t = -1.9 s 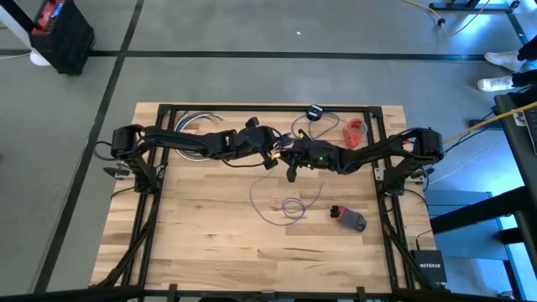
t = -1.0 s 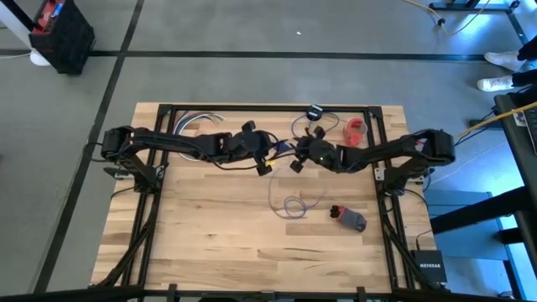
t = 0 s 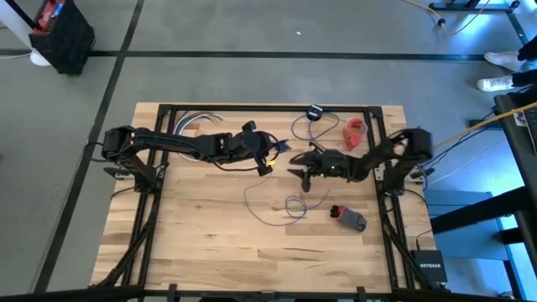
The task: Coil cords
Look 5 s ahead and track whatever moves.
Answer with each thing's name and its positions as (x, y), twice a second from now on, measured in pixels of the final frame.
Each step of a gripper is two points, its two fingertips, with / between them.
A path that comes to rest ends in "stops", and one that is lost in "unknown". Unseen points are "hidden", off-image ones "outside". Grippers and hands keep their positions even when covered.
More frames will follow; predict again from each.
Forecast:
robot's left gripper: (275, 145)/(275, 145) (275, 145)/(275, 145) (275, 145)/(275, 145) (275, 144)/(275, 144) (273, 150)/(273, 150) (279, 146)/(279, 146) (270, 157)/(270, 157) (270, 148)/(270, 148) (279, 146)/(279, 146) (281, 146)/(281, 146) (288, 148)/(288, 148)
robot's right gripper: (287, 170)/(289, 163) (266, 189)/(265, 181) (259, 186)/(259, 178) (259, 180)/(259, 179) (274, 172)/(274, 172) (266, 176)/(266, 176) (284, 165)/(284, 165) (298, 155)/(298, 155) (286, 158)/(286, 158) (277, 161)/(277, 160) (279, 158)/(282, 154)

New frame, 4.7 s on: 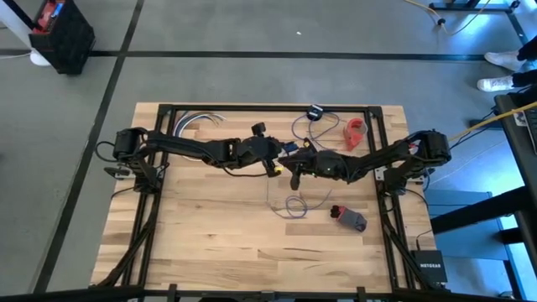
robot's left gripper: (283, 145)/(283, 145) (286, 149)/(286, 149) (287, 149)/(287, 149) (287, 149)/(287, 149) (287, 149)/(287, 149) (286, 153)/(286, 153) (278, 157)/(278, 157) (270, 145)/(270, 145) (274, 143)/(274, 143) (277, 144)/(277, 144) (283, 147)/(283, 147)
robot's right gripper: (277, 161)/(278, 159) (282, 165)/(284, 159) (272, 174)/(274, 168) (267, 178)/(268, 171) (265, 176)/(266, 174) (276, 170)/(276, 170) (295, 156)/(296, 155) (292, 160)/(292, 160) (284, 156)/(285, 156) (282, 155)/(283, 154) (277, 155)/(278, 154)

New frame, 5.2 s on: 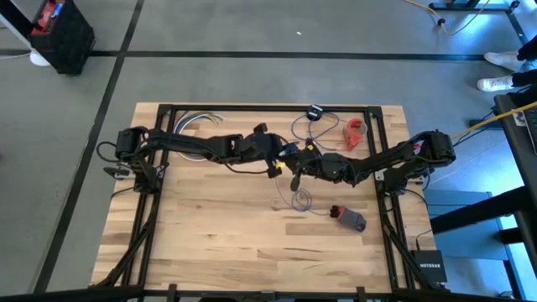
blue plug with thin cord: (295, 180) (296, 182) (294, 181) (294, 181) (294, 180) (294, 180) (296, 177) (300, 173) stops
robot's right gripper: (278, 155)/(278, 155) (282, 159)/(283, 156) (301, 161)/(304, 153) (306, 189)/(306, 181) (307, 205)/(305, 197) (297, 208)/(295, 200) (297, 195)/(297, 194) (299, 172)/(299, 170) (290, 181)/(290, 177) (320, 181)/(320, 170) (303, 178)/(304, 166)

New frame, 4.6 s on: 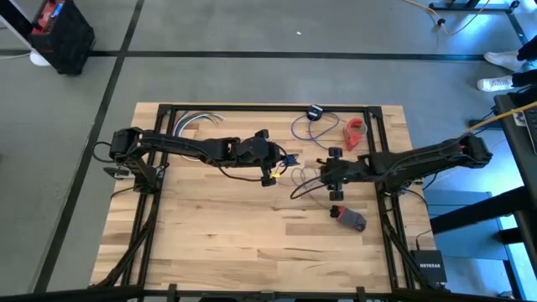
blue plug with thin cord: (300, 172) (300, 169) (300, 169) (298, 172) (298, 174) (298, 173) (297, 167) (297, 162) stops
robot's left gripper: (284, 157)/(284, 157) (287, 151)/(287, 151) (284, 152)/(284, 152) (282, 156)/(282, 156) (282, 160)/(282, 160) (283, 159)/(283, 159) (270, 153)/(271, 161) (273, 151)/(276, 157) (276, 159)/(279, 165) (282, 157)/(283, 160) (284, 152)/(284, 153)
robot's right gripper: (319, 180)/(319, 169) (302, 179)/(303, 167) (309, 153)/(312, 141) (299, 161)/(298, 149) (295, 159)/(294, 155) (294, 157)/(294, 157) (298, 141)/(298, 141) (302, 133)/(302, 133) stops

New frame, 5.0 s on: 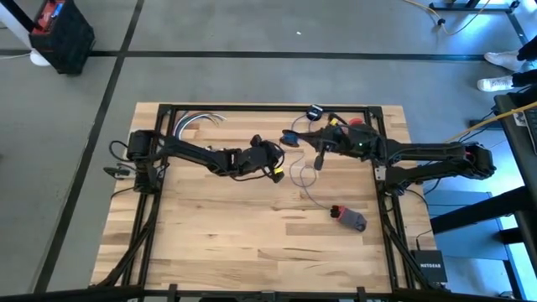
blue plug with thin cord: (298, 161) (296, 161) (295, 162) (292, 162) (290, 168) (290, 171) (290, 169) (291, 167) (293, 165) stops
robot's left gripper: (284, 152)/(284, 153) (289, 153)/(289, 153) (277, 160)/(277, 160) (267, 159)/(269, 163) (267, 148)/(269, 156) (275, 154)/(276, 160) (276, 159)/(276, 159) (274, 154)/(274, 154) (281, 144)/(281, 144) stops
robot's right gripper: (299, 135)/(299, 135) (288, 134)/(288, 134) (289, 137)/(289, 137) (290, 137)/(290, 137) (287, 151)/(287, 151) (287, 156)/(287, 156) (287, 157)/(287, 155) (304, 153)/(305, 146) (293, 174)/(295, 166) (286, 177)/(287, 170) (285, 170)/(285, 169)

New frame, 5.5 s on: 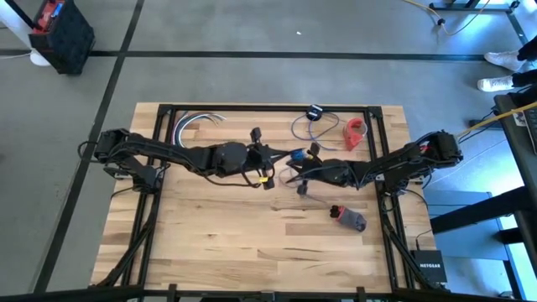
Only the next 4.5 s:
robot's left gripper: (288, 152)/(288, 152) (273, 158)/(273, 158) (274, 151)/(274, 151) (276, 149)/(276, 149) (278, 149)/(278, 149) (281, 150)/(281, 150) (280, 152)/(280, 152) stops
robot's right gripper: (286, 163)/(286, 163) (306, 149)/(306, 149) (301, 154)/(301, 153) (289, 159)/(289, 159) (274, 157)/(274, 157) (281, 155)/(281, 155) (287, 155)/(290, 149) (300, 169)/(302, 159) (294, 171)/(296, 162) (302, 154)/(302, 153)

